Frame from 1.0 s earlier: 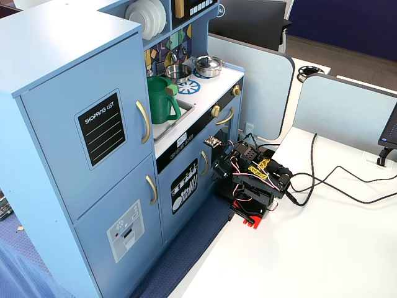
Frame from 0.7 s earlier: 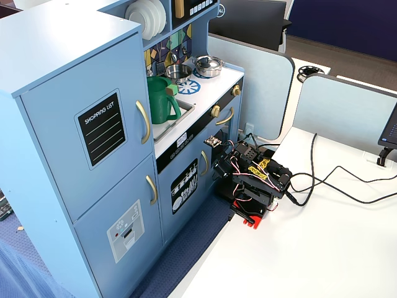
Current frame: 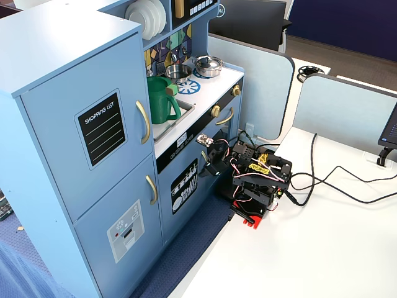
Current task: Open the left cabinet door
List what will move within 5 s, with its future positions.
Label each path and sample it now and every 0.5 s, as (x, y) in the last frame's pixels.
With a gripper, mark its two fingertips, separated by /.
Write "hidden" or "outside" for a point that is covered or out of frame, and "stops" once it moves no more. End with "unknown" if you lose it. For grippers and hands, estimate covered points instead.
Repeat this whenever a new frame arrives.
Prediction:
blue cabinet door with shopping list: (93, 123) (93, 123) (93, 123) (93, 123) (93, 123) (95, 124) (106, 129) (105, 129) (104, 128) (113, 140) (116, 145)
black robot gripper: (198, 174)/(200, 176) (179, 148)/(181, 150) (166, 125)/(164, 133) (157, 125)/(157, 136) (149, 129)/(148, 142) (145, 134)/(146, 148) (157, 151)/(163, 168) (159, 137)/(161, 151) (161, 123)/(160, 135) (169, 144)/(172, 159) (182, 159)/(185, 172)

